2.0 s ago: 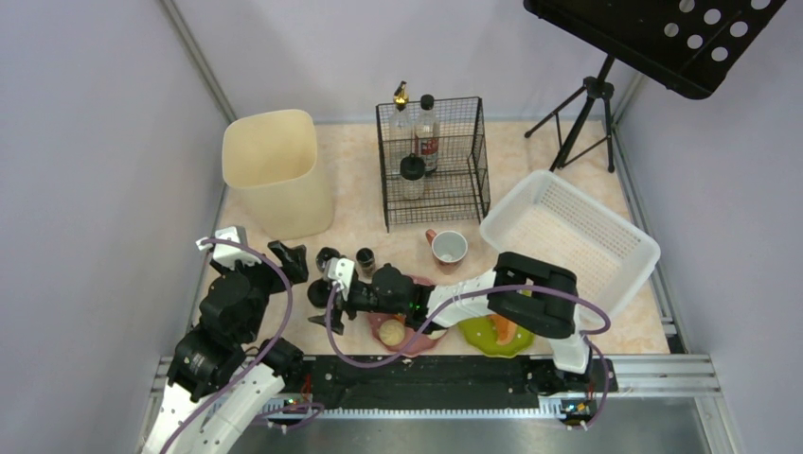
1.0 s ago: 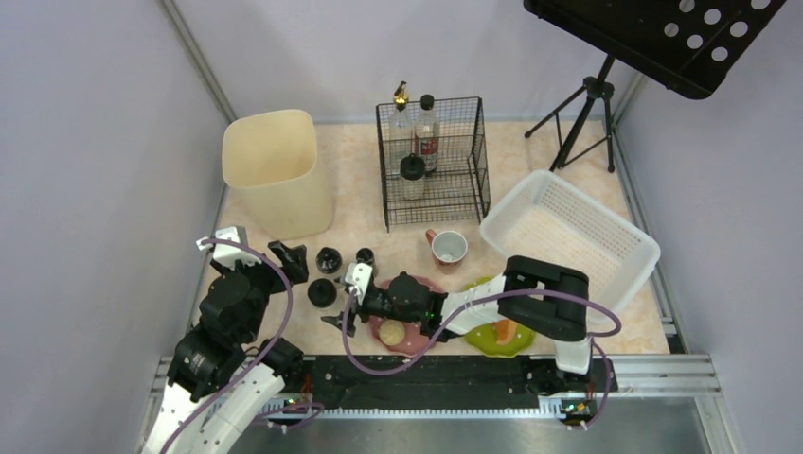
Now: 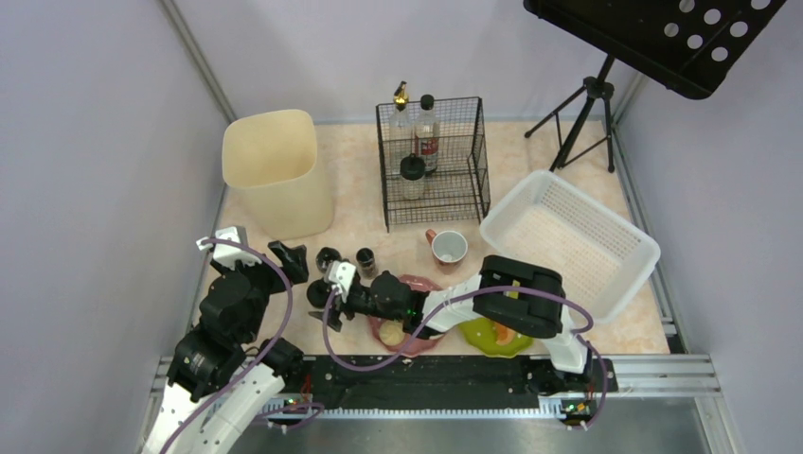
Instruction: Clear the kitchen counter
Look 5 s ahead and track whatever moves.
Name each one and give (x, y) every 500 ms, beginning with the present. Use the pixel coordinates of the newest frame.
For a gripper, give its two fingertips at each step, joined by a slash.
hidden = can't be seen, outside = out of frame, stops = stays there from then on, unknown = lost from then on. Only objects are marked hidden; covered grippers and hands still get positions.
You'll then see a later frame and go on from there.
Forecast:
glass jar with black lid: (324, 299) (321, 301) (335, 293) (373, 227) (421, 170) (446, 149) (451, 142) (450, 157) (445, 171) (445, 174) hidden
robot's right gripper: (309, 312)/(320, 281) (309, 307)/(317, 285) (323, 300)/(332, 276) (345, 244)/(362, 219) (418, 145)/(443, 135) (434, 133)/(458, 127) (439, 124)/(462, 119) (440, 141)/(463, 138) (437, 155)/(458, 152) (433, 156)/(459, 152) (429, 137)/(460, 132)

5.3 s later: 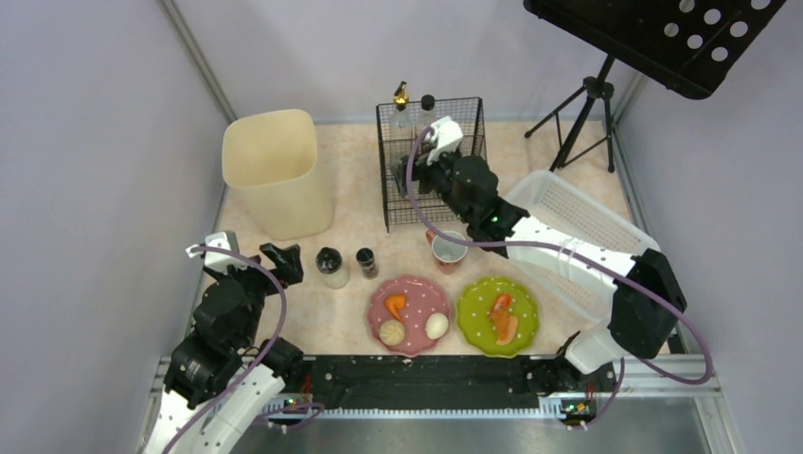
white shaker with black cap: (331, 267) (331, 267) (331, 267) (331, 268) (331, 270) (331, 271) (327, 267) (323, 247) (357, 206) (400, 171) (405, 184)
robot's left gripper: (259, 256)/(295, 245) (256, 257)/(293, 244) (255, 259)/(292, 246) (256, 259)/(293, 247) (256, 259)/(293, 247) (256, 259)/(293, 247) (256, 259)/(293, 247) (247, 262)/(283, 248) stops
robot's right gripper: (391, 164)/(425, 147) (353, 237)/(372, 206) (337, 289)/(344, 254) (321, 283)/(326, 249) (322, 286)/(327, 253) (321, 278)/(325, 257) (318, 282)/(322, 260) (309, 252)/(315, 226) (344, 204)/(357, 181) (390, 169)/(408, 154) (397, 178)/(416, 165)

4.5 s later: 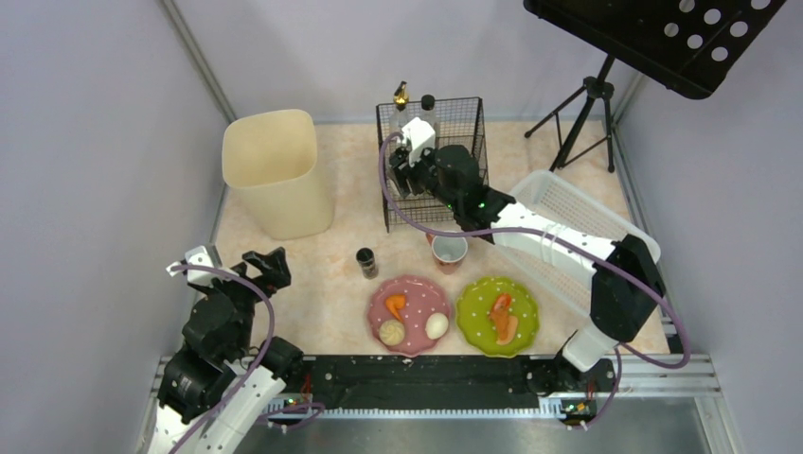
white shaker with black cap: (400, 171) (405, 184) (405, 192) (405, 197) (405, 197) (405, 197) (405, 197) (405, 197) (405, 197) (405, 197) hidden
small dark spice bottle: (366, 262) (366, 262) (366, 262) (366, 262) (366, 262) (366, 262) (366, 262) (364, 264) (361, 266) (362, 261) (371, 245)
robot's right gripper: (390, 169)/(408, 154) (397, 178)/(416, 165) (396, 190)/(414, 179) (394, 194)/(412, 184) (391, 194)/(417, 181) (382, 184)/(413, 164) (365, 238)/(390, 212) (359, 267)/(381, 242) (354, 274)/(373, 250) (355, 267)/(369, 251) (357, 262)/(367, 250)

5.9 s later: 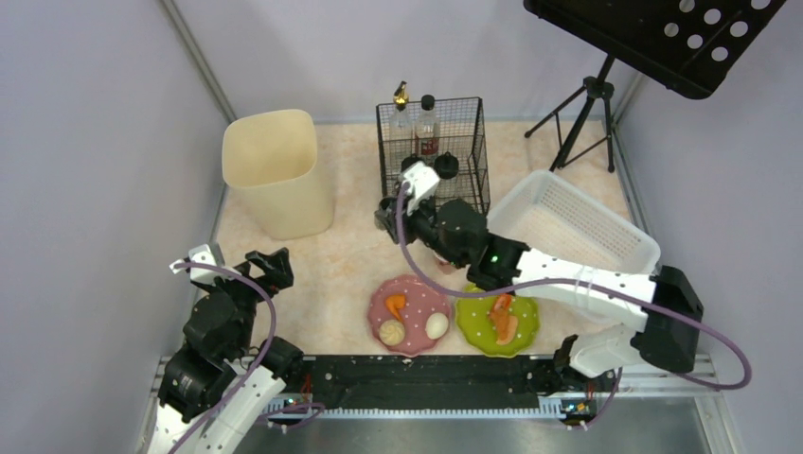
small dark spice bottle: (385, 216) (413, 195) (429, 187) (439, 186) (440, 192) (442, 198) (440, 203) (435, 203) stops
robot's right gripper: (379, 210)/(392, 199) (436, 177)/(451, 171) (433, 177)/(447, 172) (426, 170)/(440, 165) (427, 169)/(441, 164) (432, 185)/(446, 181) (431, 192)/(444, 188) (420, 199)/(444, 192) (441, 172)/(472, 167) (477, 180)/(499, 179) (480, 190)/(491, 189)

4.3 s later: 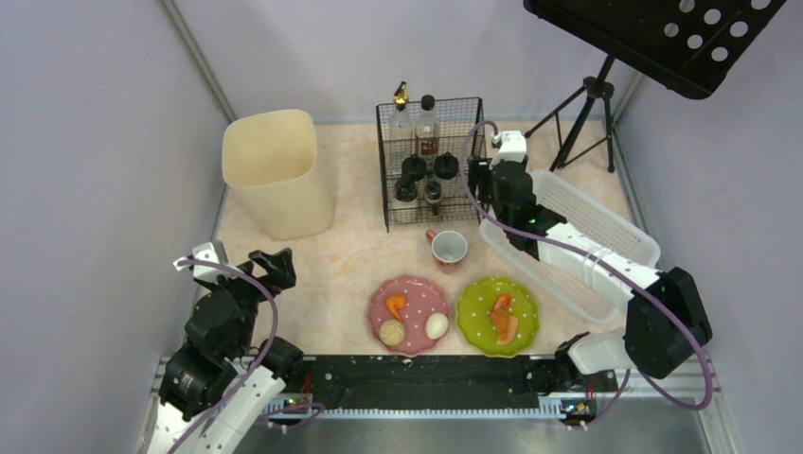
glass jar with black lid: (445, 174) (445, 174) (444, 171) (439, 161) (435, 151) (434, 144) stops
glass jar with black lid: (413, 176) (413, 176) (411, 172) (408, 162) (405, 152) (404, 145) stops
white shaker with black cap: (405, 197) (405, 197) (404, 193) (399, 183) (395, 172) (393, 165) stops
small dark spice bottle: (433, 197) (433, 197) (431, 193) (427, 181) (422, 169) (421, 162) stops
black wire rack: (433, 162) (433, 162) (431, 158) (427, 148) (422, 138) (422, 132) stops
glass bottle with gold spout: (400, 127) (400, 127) (399, 123) (396, 114) (393, 104) (392, 98) stops
clear bottle with red label: (427, 133) (427, 133) (425, 129) (422, 120) (419, 109) (418, 104) stops
robot's left gripper: (251, 262)/(287, 249) (252, 262)/(287, 249) (252, 262)/(287, 249) (252, 262)/(287, 249) (253, 261)/(289, 248) (255, 260)/(292, 248) (260, 259)/(297, 248) (273, 256)/(310, 249) stops
robot's right gripper: (470, 174)/(498, 173) (482, 188)/(498, 187) (481, 186)/(484, 186) (479, 178)/(480, 178) (470, 162)/(471, 162) (466, 154)/(488, 159) (473, 139)/(498, 142) (453, 216)/(477, 210) (457, 245)/(478, 241) (456, 250)/(473, 248) (457, 250)/(460, 250)

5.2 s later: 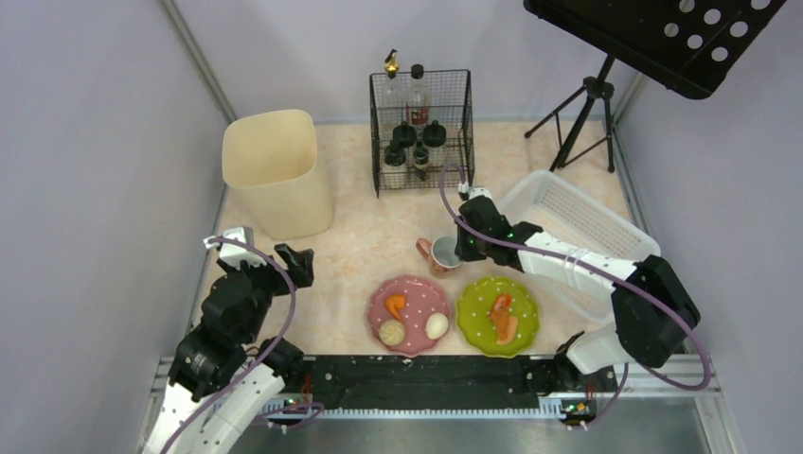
pink mug: (444, 255) (443, 224) (496, 197) (531, 220) (517, 230) (493, 238) (465, 251) (460, 252) (492, 218) (522, 223) (531, 228)
white plastic basket: (570, 246) (570, 246) (570, 246) (570, 246) (559, 244) (542, 242) (509, 243) (493, 238) stops
green dotted plate: (498, 316) (498, 316) (498, 316) (498, 316) (498, 316) (497, 318) (491, 331) stops
orange shrimp and salmon pieces: (503, 319) (503, 319) (503, 319) (503, 319) (503, 319) (502, 321) (498, 335) stops
robot's right gripper: (457, 251)/(460, 251) (455, 225)/(458, 224) (514, 194)/(517, 194) (555, 220)/(558, 221) (529, 239)/(532, 239) (505, 237)/(507, 237) (473, 249)/(476, 248) (465, 249)/(468, 248) (507, 217)/(510, 217) (538, 225)/(541, 226) (547, 230)/(550, 231)

